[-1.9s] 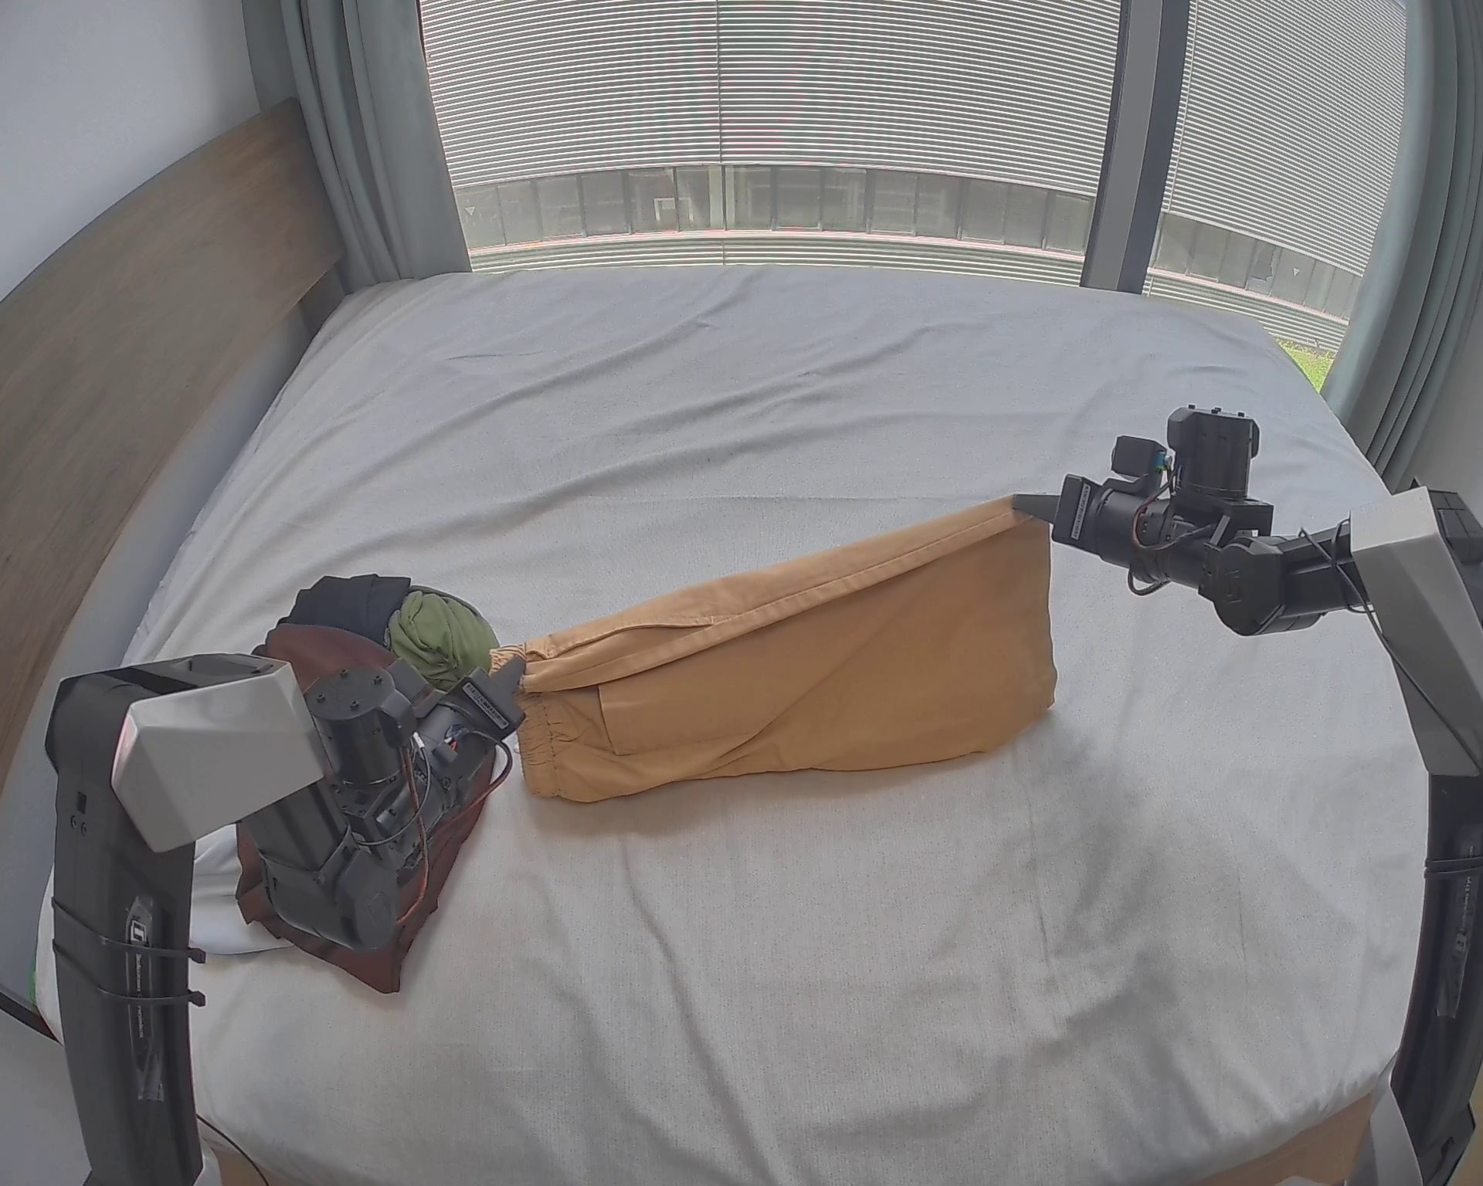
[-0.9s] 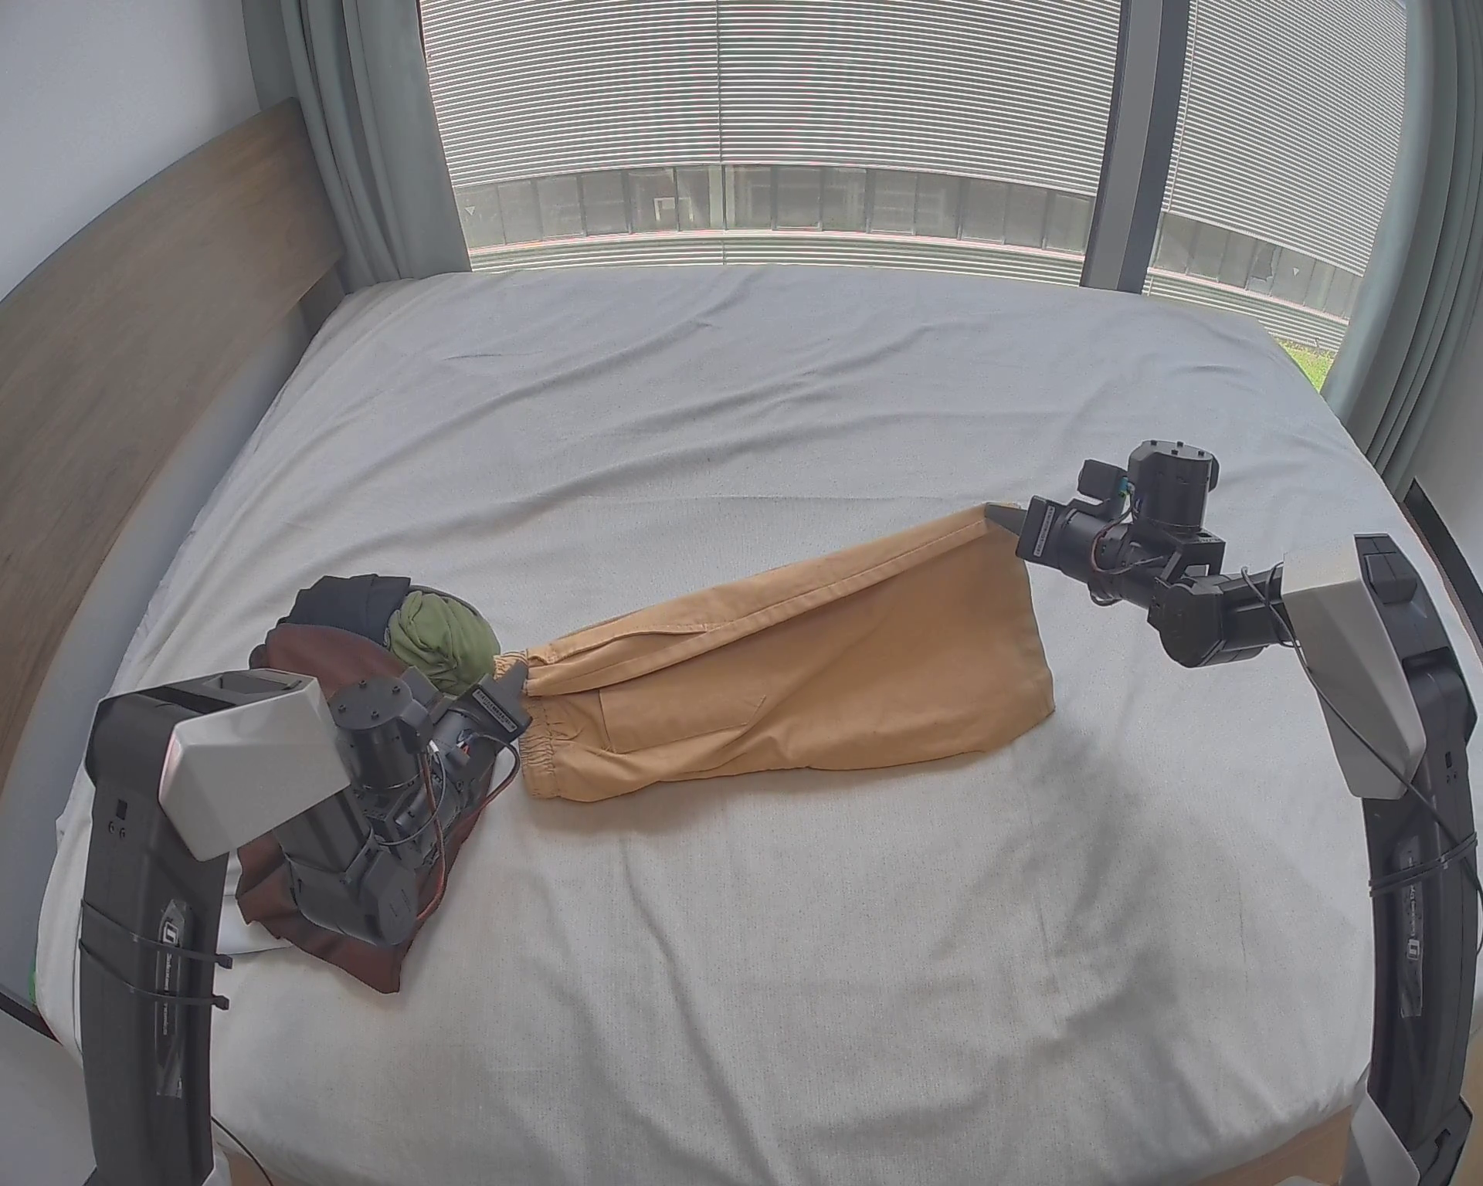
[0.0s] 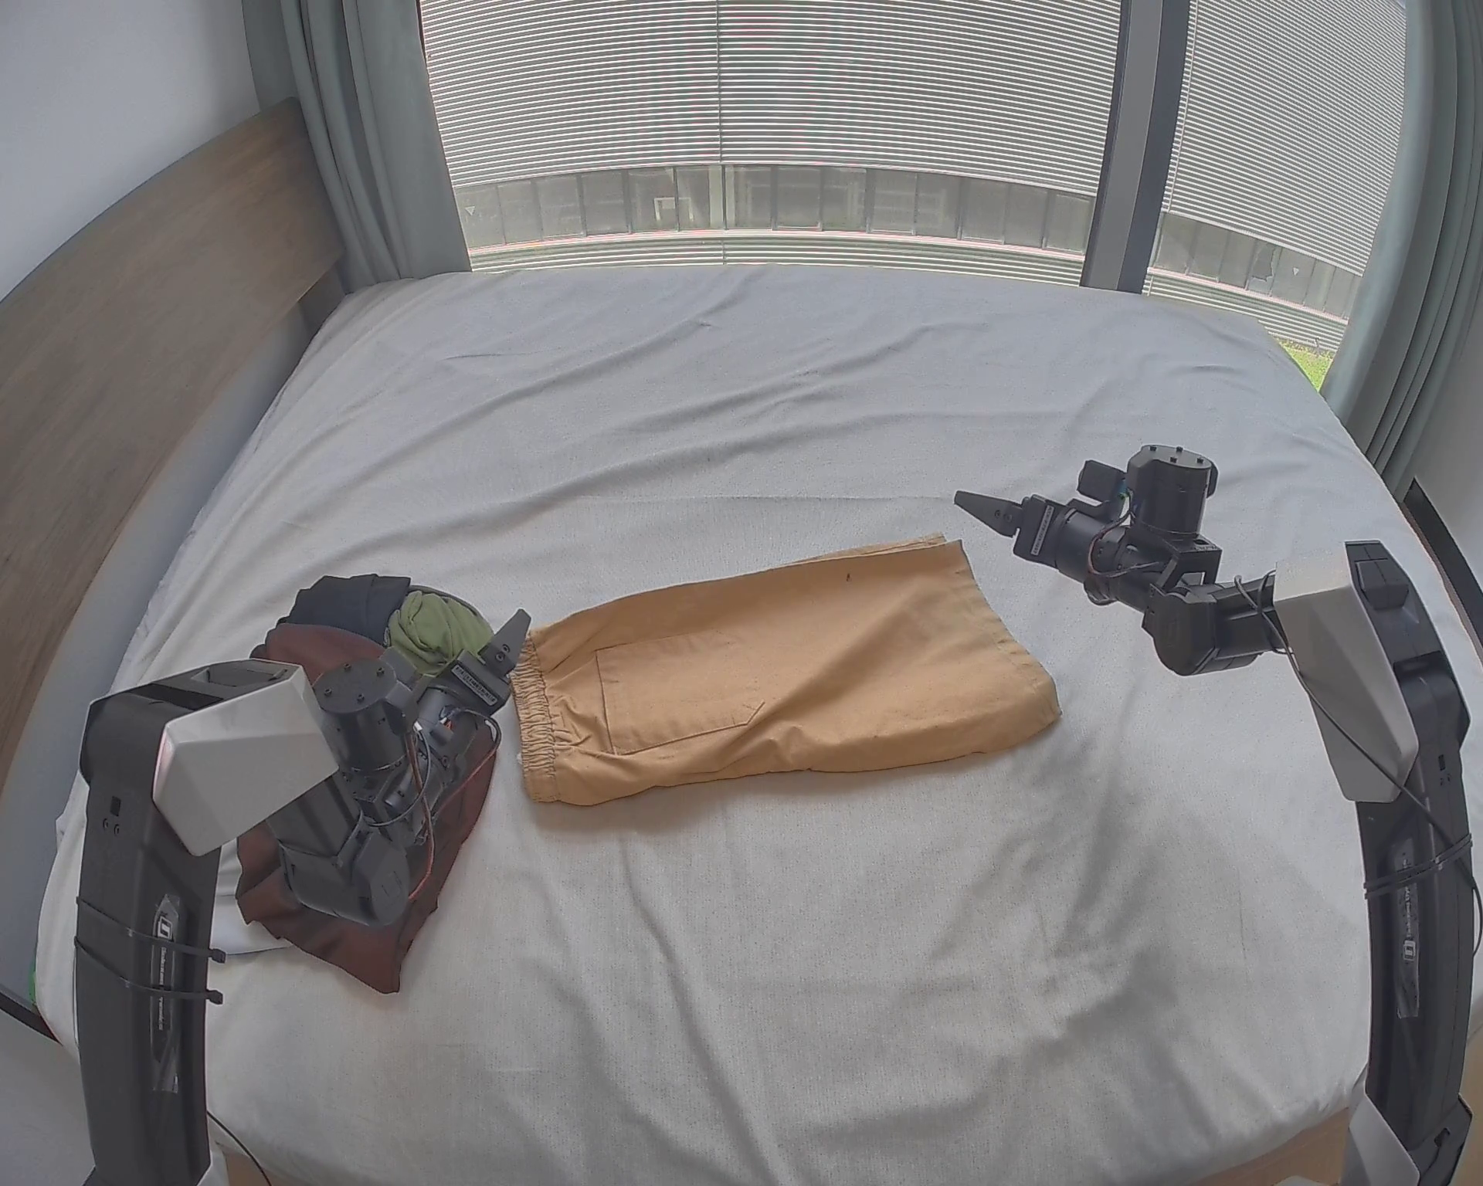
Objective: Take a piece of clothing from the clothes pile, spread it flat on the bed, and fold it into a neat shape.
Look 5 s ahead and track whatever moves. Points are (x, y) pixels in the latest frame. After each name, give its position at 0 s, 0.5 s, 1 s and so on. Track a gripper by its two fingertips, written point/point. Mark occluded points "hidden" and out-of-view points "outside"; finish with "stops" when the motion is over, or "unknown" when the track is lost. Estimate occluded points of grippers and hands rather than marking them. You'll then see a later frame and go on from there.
tan shorts: (786, 674) (786, 674) (786, 674) (786, 674) (786, 674) (786, 674) (786, 674) (786, 674) (786, 676) (803, 702) (840, 744)
robot's left gripper: (466, 666)/(521, 616) (470, 664)/(527, 613) (486, 686)/(548, 639) (485, 687)/(549, 642) (483, 688)/(547, 644) (484, 692)/(548, 647) stops
robot's right gripper: (961, 494)/(1022, 512) (982, 558)/(1046, 585) (988, 638)/(1053, 663) (945, 724)/(1010, 741) (923, 747)/(988, 768) (892, 730)/(957, 755) (875, 685)/(935, 718) (862, 678)/(922, 712) (893, 708)/(901, 713) (920, 740)/(924, 743) (966, 791)/(971, 792)

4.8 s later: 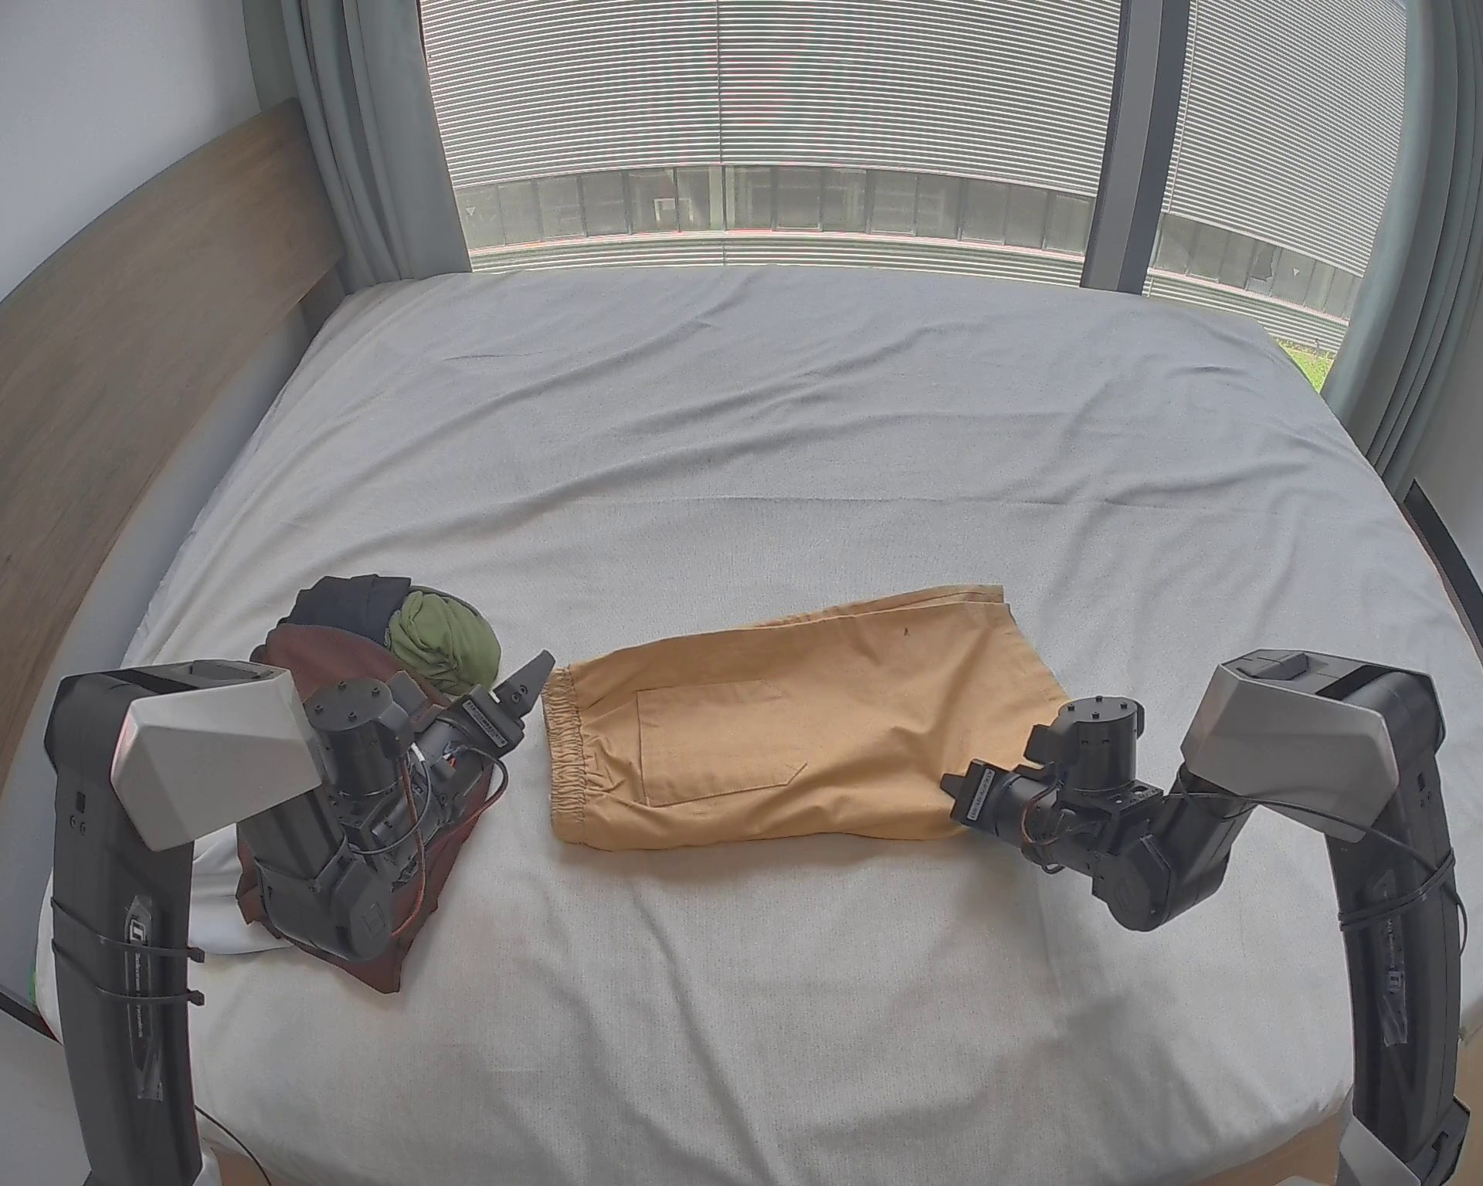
tan shorts: (823, 727) (866, 769) (894, 797) (897, 801) (897, 801) (897, 801) (897, 801) (897, 801) (897, 801) (889, 803) (868, 807)
robot's left gripper: (483, 702)/(546, 657) (483, 702)/(546, 658) (484, 704)/(547, 660) (498, 716)/(561, 672) (558, 766)/(625, 729) (590, 802)/(658, 765) (612, 840)/(678, 802) (635, 837)/(699, 799) (662, 823)/(721, 777) (682, 802)/(697, 790) (627, 809)/(634, 802)
robot's right gripper: (947, 774)/(951, 776) (1003, 839)/(1008, 840) (1034, 863)/(1039, 865) (999, 881)/(1074, 895) (995, 907)/(1072, 911) (968, 801)/(1042, 810) (960, 788)/(1034, 799) (965, 783)/(1039, 794) (972, 770)/(1044, 782) stops

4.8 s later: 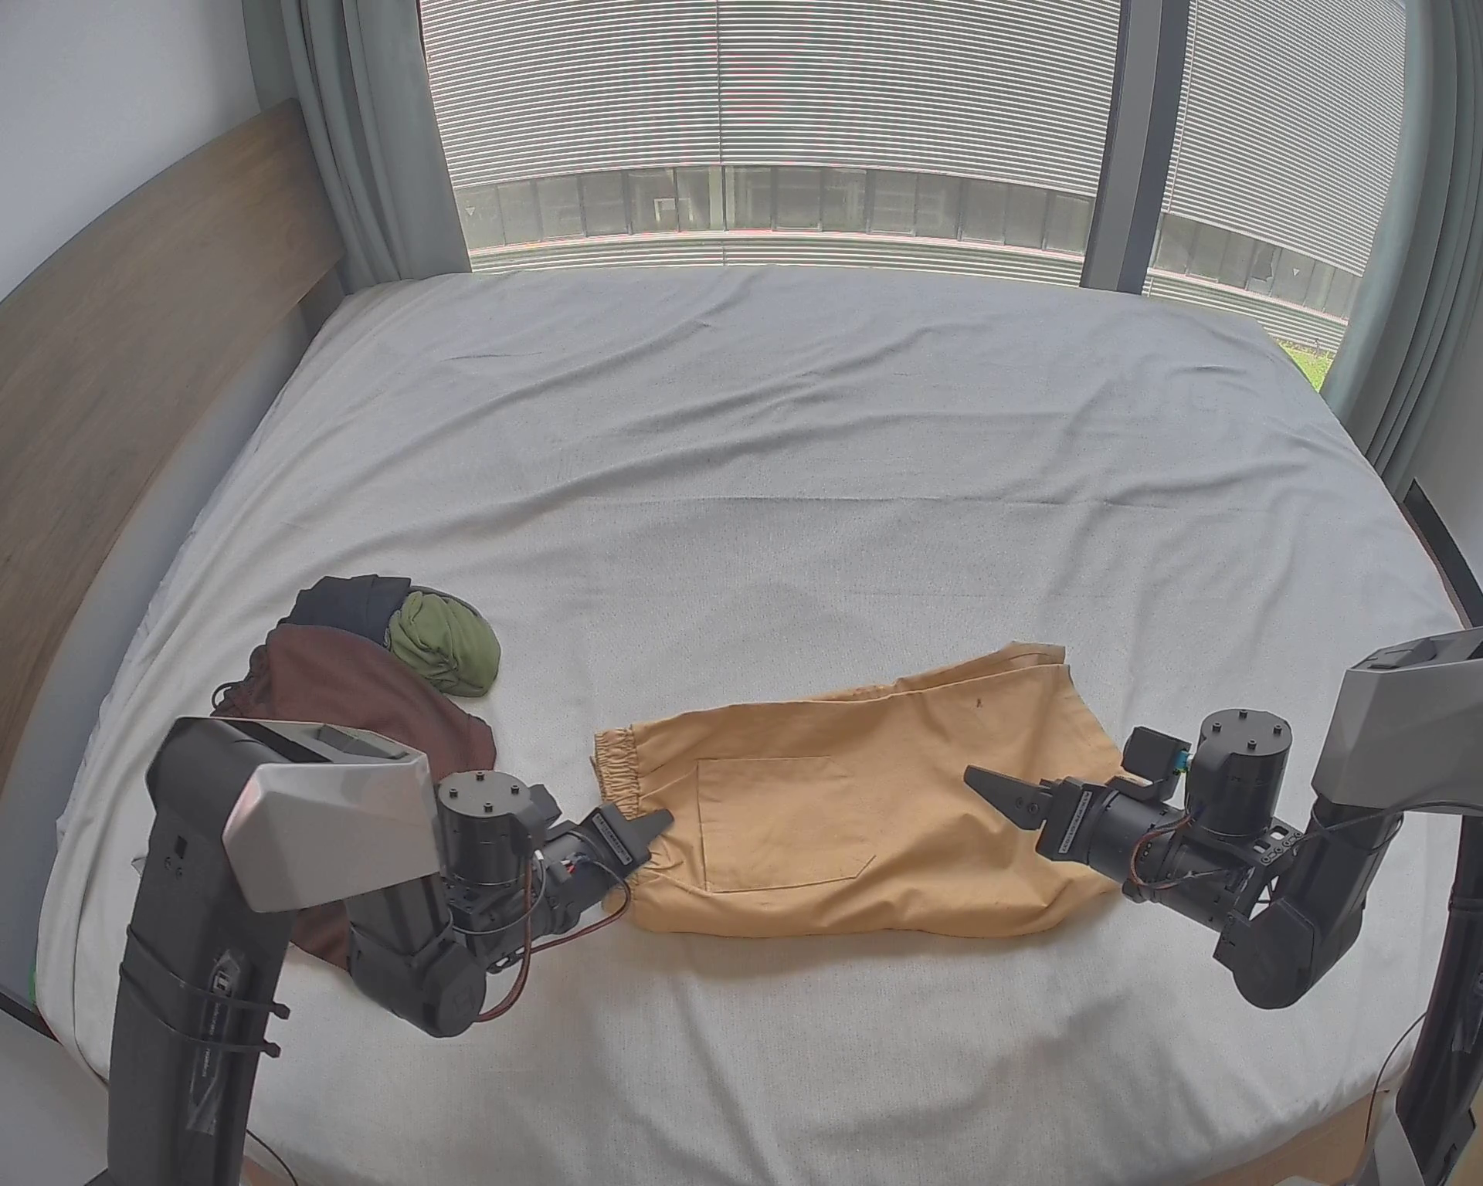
tan shorts: (878, 806) (852, 809) (825, 811) (811, 812) (845, 809) (878, 806) (902, 804) (921, 806) (933, 811) stops
robot's left gripper: (660, 820)/(668, 813) (583, 799)/(590, 792) (538, 790)/(545, 783) (599, 780)/(607, 772) (695, 756)/(704, 749) (769, 728)/(779, 721) (832, 718)/(843, 711) (903, 722)/(914, 715) (965, 749)/(977, 743) (969, 761)/(981, 755) (921, 759)/(1010, 714)
robot's right gripper: (972, 766)/(1044, 779) (970, 771)/(1042, 783) (966, 774)/(1039, 785) (972, 768)/(1044, 781) (994, 751)/(1064, 766) (1018, 731)/(1084, 750) (1039, 714)/(1103, 736) (1064, 693)/(1125, 719) (1076, 685)/(1135, 712) stops

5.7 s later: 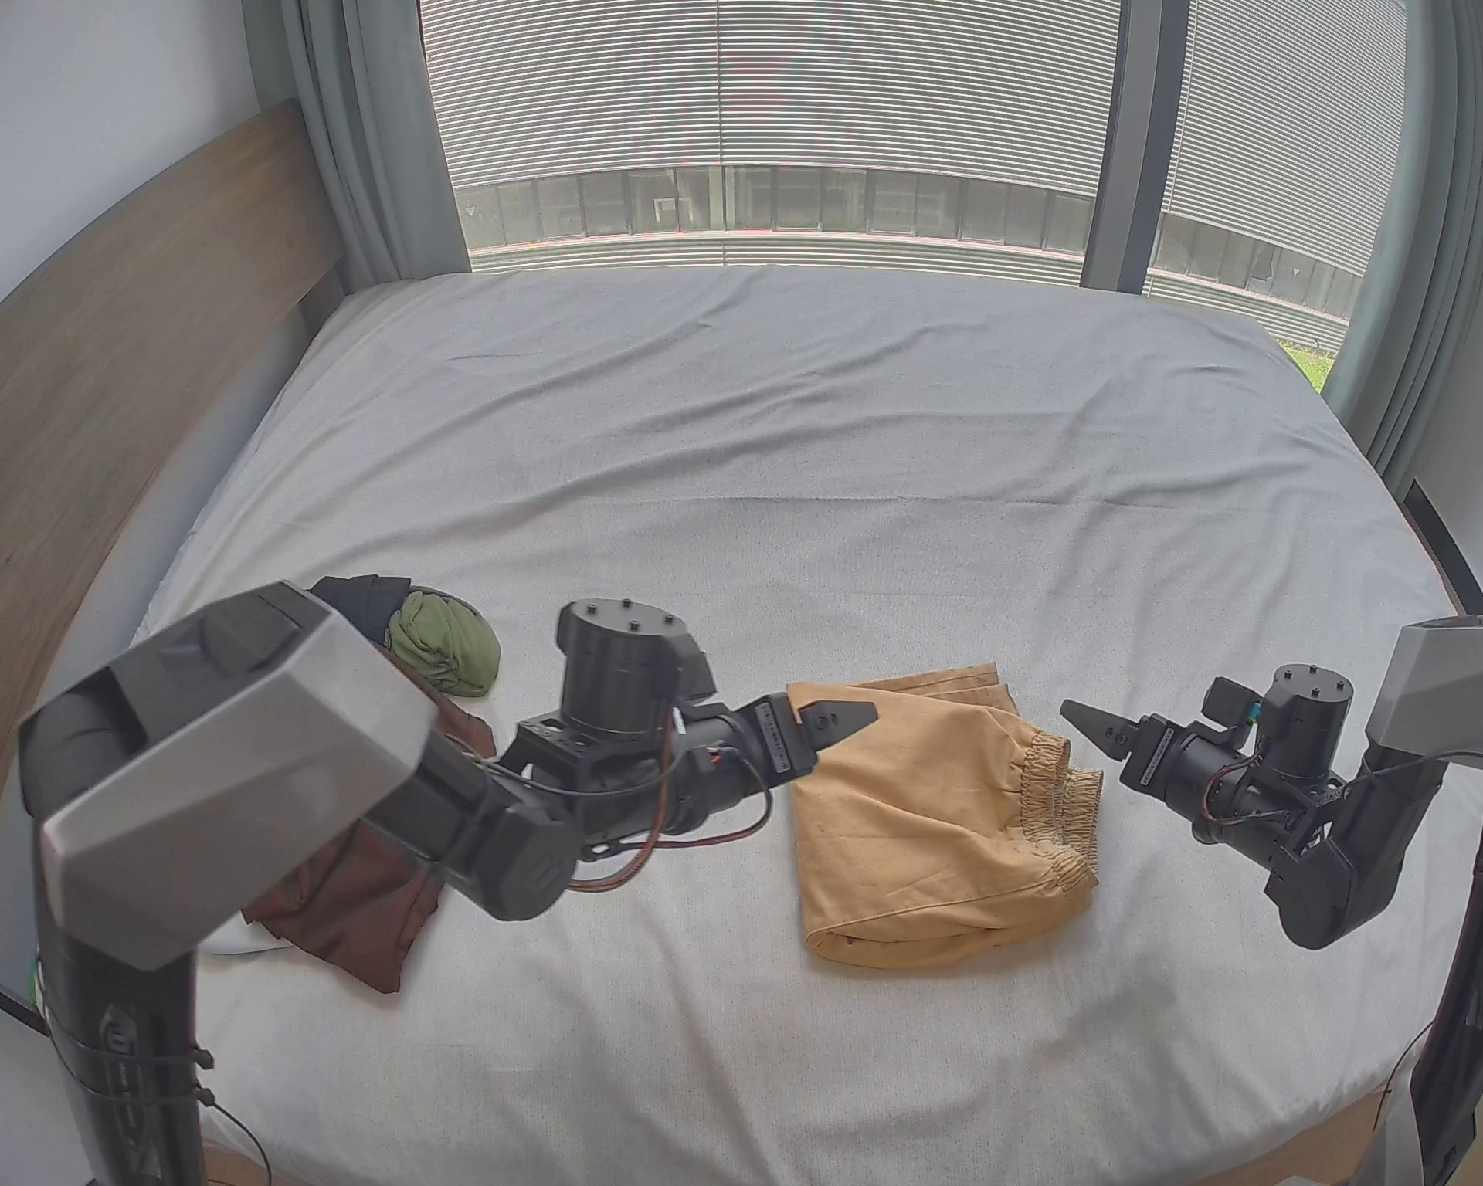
robot's left gripper: (774, 751)/(870, 711) (605, 753)/(694, 720) (523, 744)/(600, 723) (521, 757)/(598, 736) (522, 765)/(600, 745) (527, 772)/(604, 754) stops
robot's right gripper: (1068, 702)/(1129, 727) (1055, 718)/(1116, 742) (1016, 725)/(1078, 748) (1024, 739)/(1050, 748) (1057, 729)/(1062, 731) (1077, 728)/(1082, 730) (1059, 769)/(1125, 786) (1053, 808)/(1117, 833) (1016, 834)/(1078, 862) (983, 848)/(1041, 882) (1006, 854)/(1018, 860)

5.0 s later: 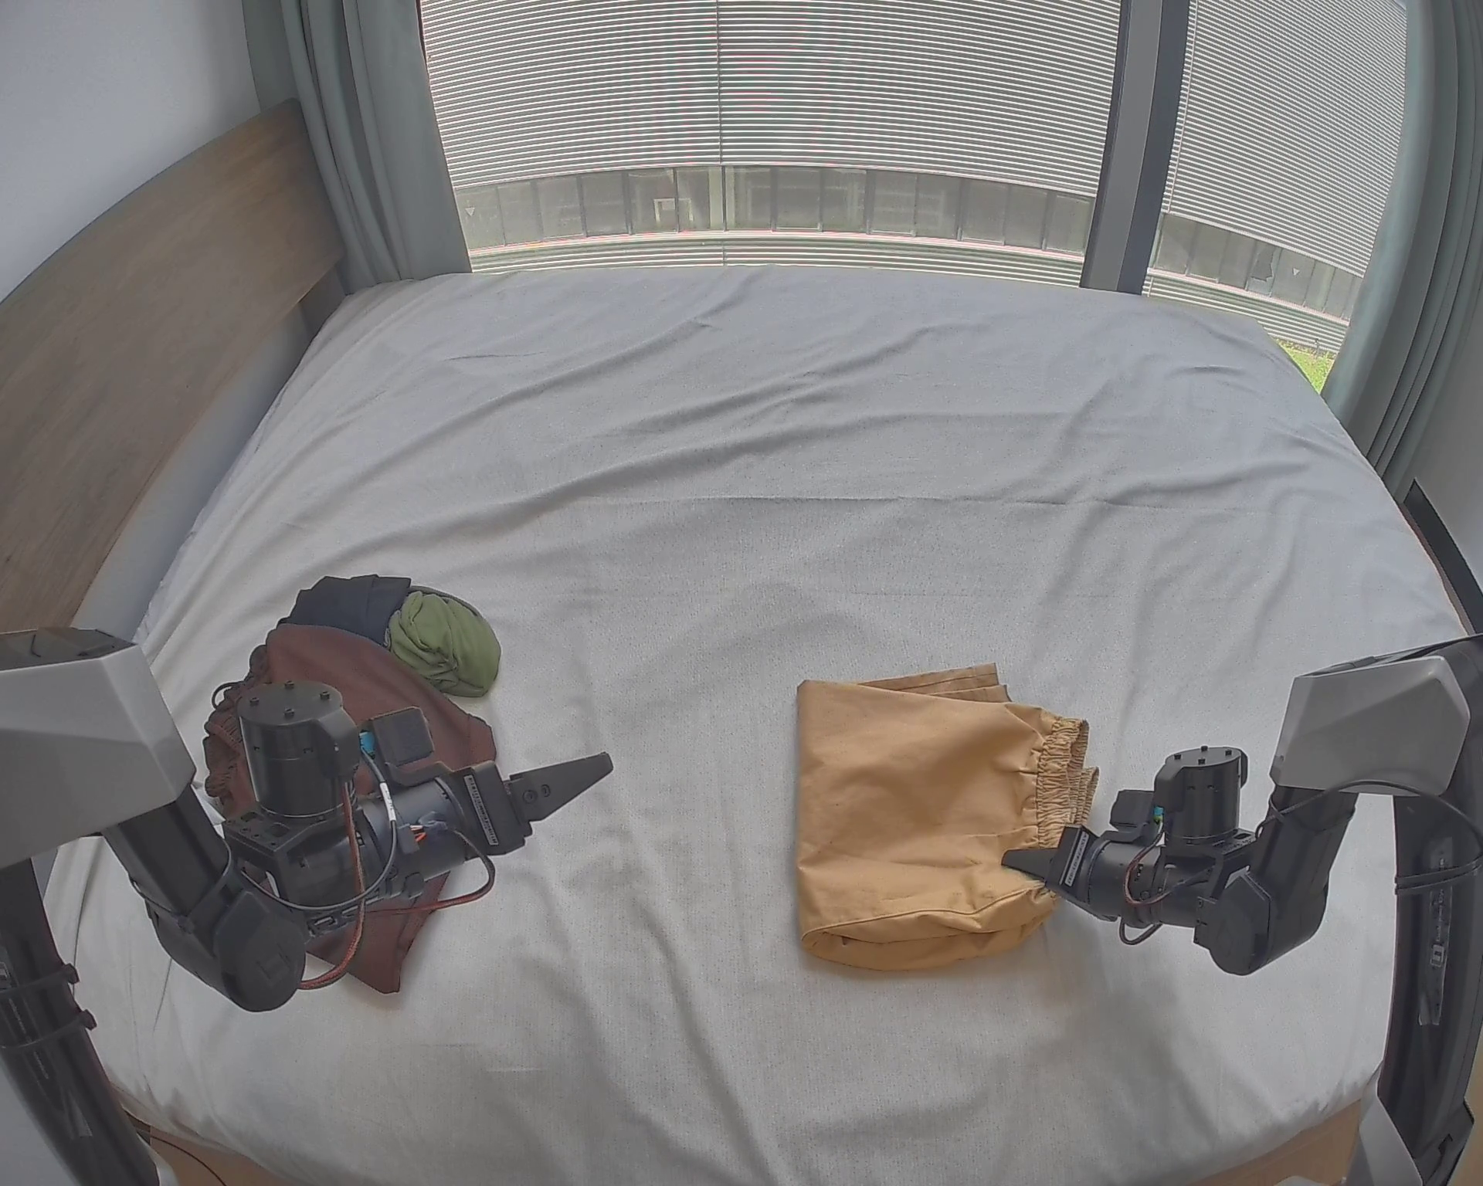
tan shorts: (938, 820) (934, 813) (926, 773) (918, 733) (898, 685) (861, 626) (825, 579) (798, 586) (794, 649) (806, 689) (813, 694)
robot's left gripper: (528, 778)/(605, 761) (525, 766)/(601, 748) (522, 757)/(598, 739) (520, 758)/(595, 741) (520, 759)/(595, 742) (521, 760)/(595, 742) (511, 757)/(585, 738) (497, 755)/(569, 735) (492, 758)/(564, 738) (493, 753)/(565, 733) (492, 745)/(564, 725)
robot's right gripper: (1006, 854)/(1018, 860) (999, 813)/(1008, 820) (1000, 779)/(1006, 786) (981, 688)/(985, 695) (955, 608)/(959, 617) (906, 525)/(911, 535) (864, 503)/(870, 514) (821, 487)/(828, 497) (844, 615)/(853, 622) (871, 676)/(880, 683) (888, 667)/(932, 695)

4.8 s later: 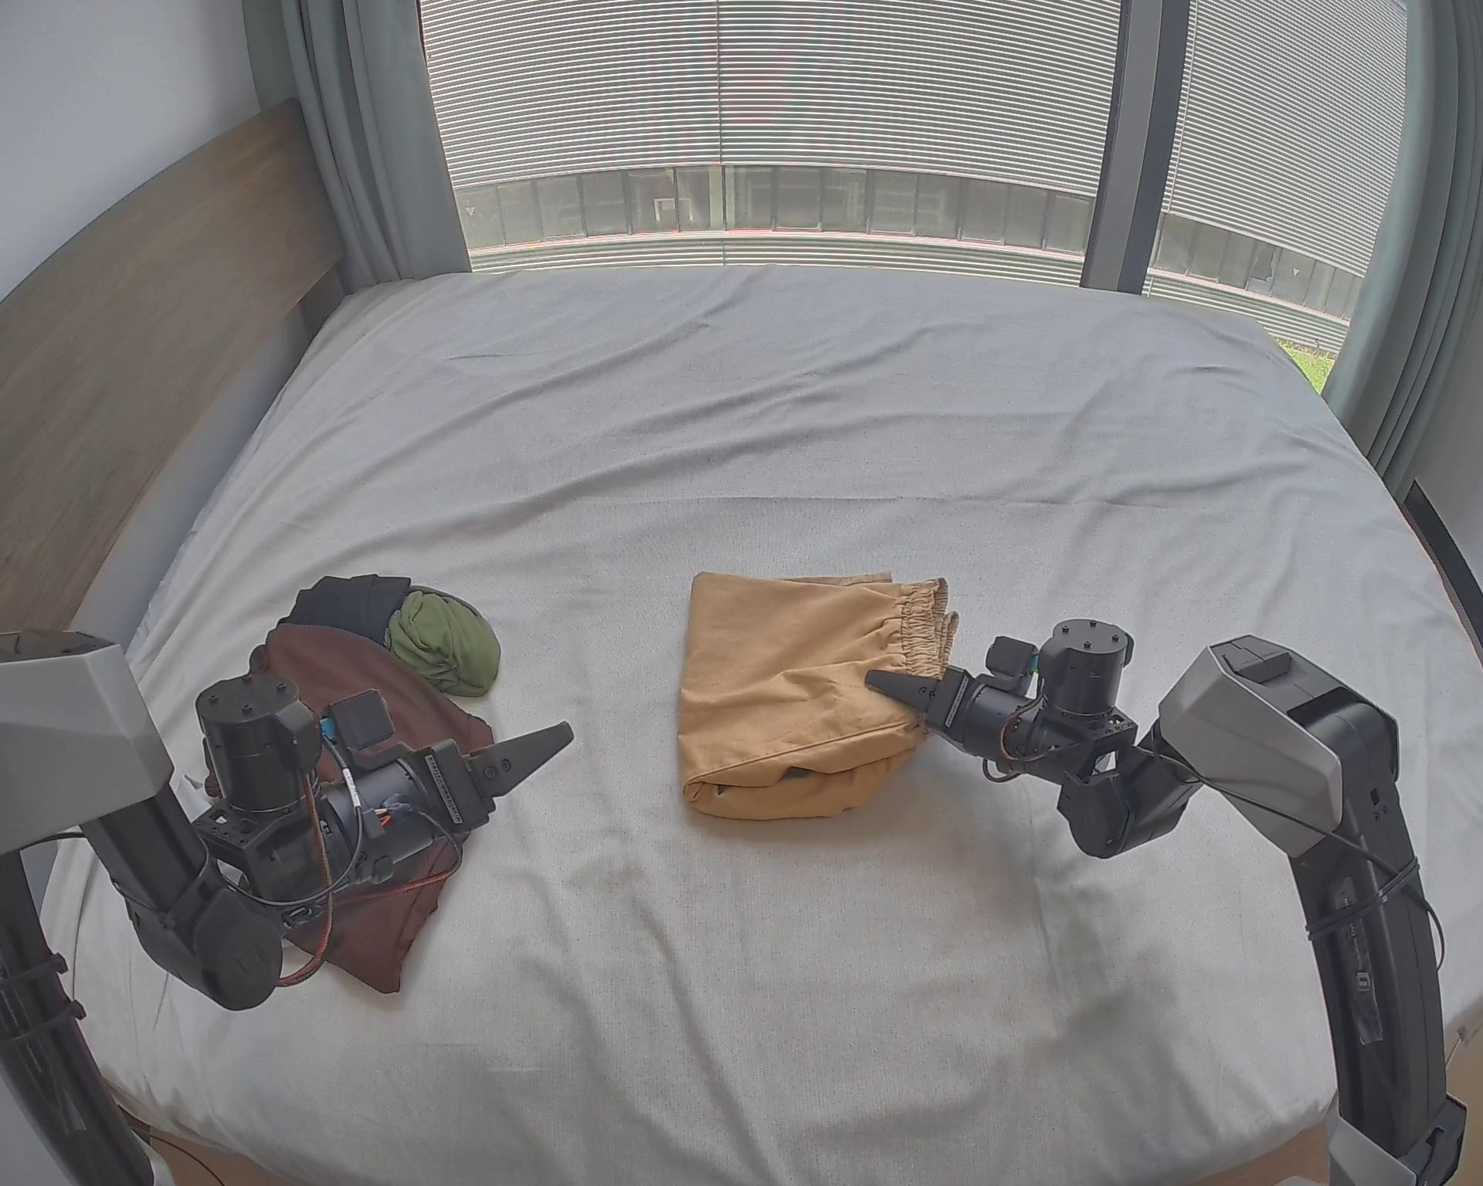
robot's left gripper: (493, 751)/(565, 731) (490, 737)/(562, 716) (488, 730)/(559, 709) (485, 730)/(556, 708) (484, 724)/(555, 703) (436, 629)/(493, 606) (239, 688)/(258, 738) (163, 876)/(180, 1008) (116, 976)/(186, 1091) (73, 982)/(161, 1032) (40, 977)/(137, 1023)
robot's right gripper: (872, 672)/(892, 687) (951, 624)/(992, 656) (923, 551)/(966, 585) (877, 651)/(929, 670) (877, 654)/(932, 671) (1004, 564)/(1062, 577) (1313, 626)/(1338, 606) (1430, 911)/(1447, 825) (1428, 952)/outside (1417, 973)/outside (1427, 961)/outside

